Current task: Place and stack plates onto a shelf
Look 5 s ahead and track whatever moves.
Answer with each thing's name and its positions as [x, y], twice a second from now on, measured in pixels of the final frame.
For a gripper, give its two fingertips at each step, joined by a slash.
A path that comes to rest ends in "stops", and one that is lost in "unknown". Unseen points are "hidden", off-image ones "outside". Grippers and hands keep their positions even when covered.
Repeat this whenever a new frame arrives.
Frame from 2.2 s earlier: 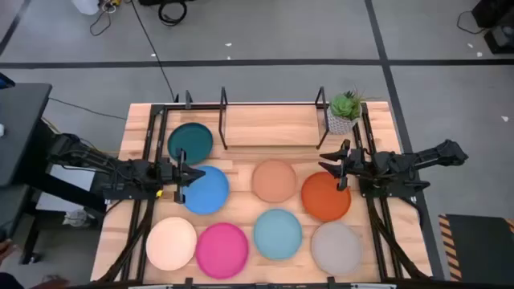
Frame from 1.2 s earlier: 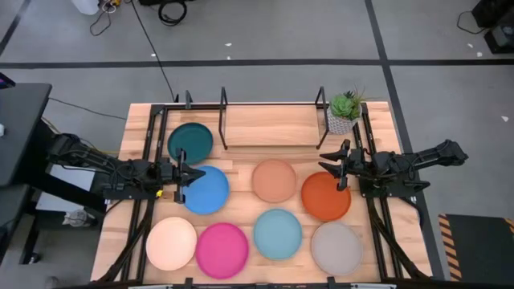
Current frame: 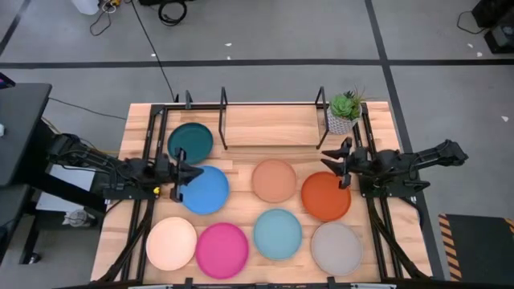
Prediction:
orange plate: [326, 196] [326, 196] [326, 196] [326, 196] [325, 195] [322, 193] [308, 186] [296, 153] [293, 134] [294, 124] [295, 122]
robot's left gripper: [203, 170]/[203, 171] [194, 171]/[194, 172] [215, 173]/[215, 174] [221, 163]/[221, 164] [220, 159]/[221, 169] [219, 172]/[219, 182] [218, 181]/[217, 192] stops
robot's right gripper: [320, 159]/[321, 152] [316, 160]/[317, 154] [307, 191]/[307, 185] [305, 215]/[305, 206] [312, 218]/[316, 207] [316, 216]/[317, 212] [304, 208]/[304, 207] [291, 175]/[291, 174] [294, 150]/[294, 149] [293, 145]/[293, 142] [284, 166]/[284, 158]

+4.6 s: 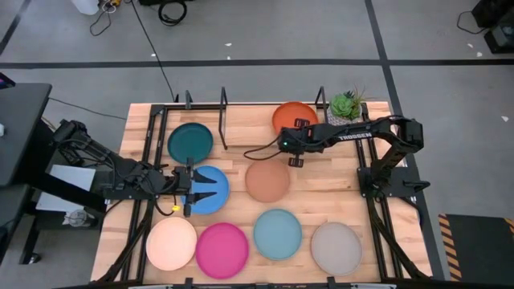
salmon plate: [267, 180] [267, 180] [267, 180] [267, 180] [267, 180] [267, 179] [259, 163] [252, 147] [247, 132] [248, 121] [249, 124]
robot's left gripper: [217, 183]/[217, 193] [217, 183]/[217, 193] [223, 189]/[222, 198] [230, 190]/[230, 199] [230, 190]/[229, 200] [223, 208]/[220, 217] [226, 201]/[224, 210] [227, 203]/[225, 213] [223, 202]/[221, 212] [224, 196]/[222, 206] [222, 196]/[221, 206]
robot's right gripper: [292, 145]/[292, 141] [287, 178]/[285, 170] [289, 194]/[287, 186] [290, 195]/[289, 187] [288, 198]/[286, 192] [288, 192]/[286, 188] [283, 188]/[283, 188] [267, 178]/[267, 177] [257, 153]/[257, 152] [256, 143]/[256, 142] [257, 146]/[256, 142]

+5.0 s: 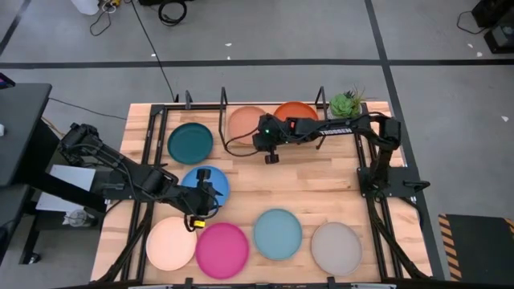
bright blue plate: [204, 189] [205, 189] [208, 186] [211, 183] [221, 187] [237, 199] [243, 193] [250, 184] [261, 167] [277, 138] [290, 124]
robot's left gripper: [222, 196]/[221, 206] [223, 198]/[224, 208] [223, 202]/[225, 209] [220, 202]/[222, 208] [219, 213]/[219, 213] [229, 222]/[229, 223] [235, 213]/[235, 213] [242, 201]/[242, 207] [234, 194]/[235, 207] [229, 198]/[230, 209] [229, 199]/[230, 211]
robot's right gripper: [257, 146]/[256, 142] [265, 173]/[265, 168] [272, 181]/[272, 177] [271, 184]/[271, 179] [272, 195]/[271, 191] [266, 208]/[262, 201] [263, 205]/[260, 198] [264, 199]/[263, 197] [274, 183]/[274, 181] [282, 156]/[282, 154] [294, 138]/[294, 136]

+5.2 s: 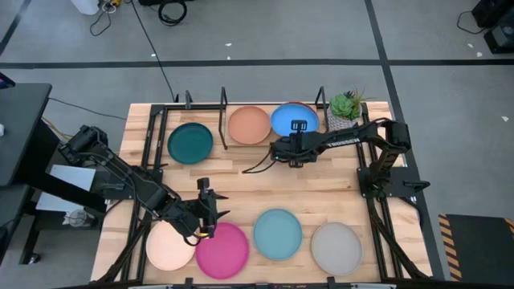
magenta plate: [222, 250] [222, 250] [222, 250] [222, 250] [222, 250] [222, 250] [222, 250] [218, 253] [215, 254] [230, 231] [241, 218]
robot's left gripper: [229, 199]/[230, 211] [229, 200]/[230, 211] [228, 201]/[229, 213] [220, 202]/[221, 213] [207, 177]/[210, 186] [217, 212]/[217, 221] [215, 222]/[216, 231] [217, 227]/[217, 227] [219, 224]/[219, 225] [231, 204]/[231, 204] [240, 192]/[240, 192]
robot's right gripper: [294, 140]/[295, 138] [292, 143]/[292, 137] [286, 141]/[287, 130] [276, 171]/[275, 160] [274, 187]/[273, 176] [281, 193]/[280, 181] [281, 193]/[280, 181] [279, 192]/[279, 180] [276, 196]/[275, 184] [271, 212]/[266, 204] [265, 223]/[259, 215]

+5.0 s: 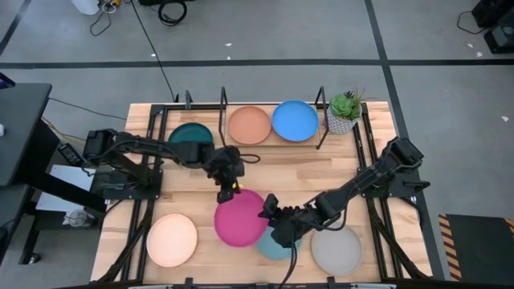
magenta plate: [241, 218] [244, 216] [255, 196] [267, 173] [280, 140] [294, 119] [296, 119] [296, 121] stops
robot's left gripper: [240, 192]/[240, 192] [247, 190]/[247, 191] [249, 175]/[248, 184] [235, 173]/[236, 184] [227, 196]/[227, 207] [222, 200]/[221, 212] [221, 201]/[221, 212] [222, 199]/[222, 210] stops
robot's right gripper: [265, 223]/[259, 215] [262, 215]/[259, 211] [266, 218]/[264, 216] [281, 182]/[280, 180] [288, 152]/[288, 150] [299, 132]/[299, 130] [300, 134]/[301, 131] [295, 141]/[297, 133] [293, 142]/[295, 132] [288, 147]/[291, 137] [290, 146]/[293, 137]

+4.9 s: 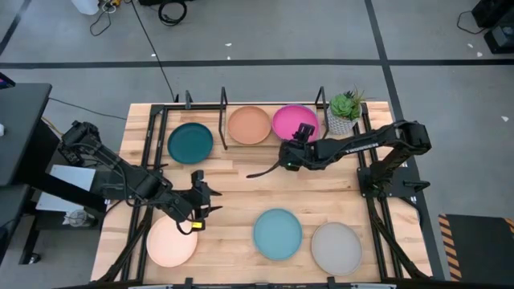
light teal plate: [277, 234] [277, 234] [277, 234] [277, 234] [277, 234] [277, 234] [277, 234] [276, 234] [271, 219] [268, 177] [261, 135]
robot's left gripper: [222, 196]/[222, 207] [222, 195]/[222, 206] [222, 195]/[222, 206] [221, 197]/[222, 208] [234, 220]/[232, 230] [250, 227]/[246, 234] [254, 233]/[248, 239] [256, 238]/[251, 241] [255, 234]/[254, 234] [255, 195]/[255, 196] [265, 153]/[265, 153]
robot's right gripper: [290, 144]/[293, 135] [287, 149]/[290, 140] [287, 150]/[289, 140] [278, 184]/[277, 173] [291, 192]/[291, 182] [307, 196]/[308, 186] [308, 202]/[311, 191] [308, 205]/[311, 195] [306, 203]/[309, 193] [304, 199]/[307, 189] [301, 197]/[305, 187]

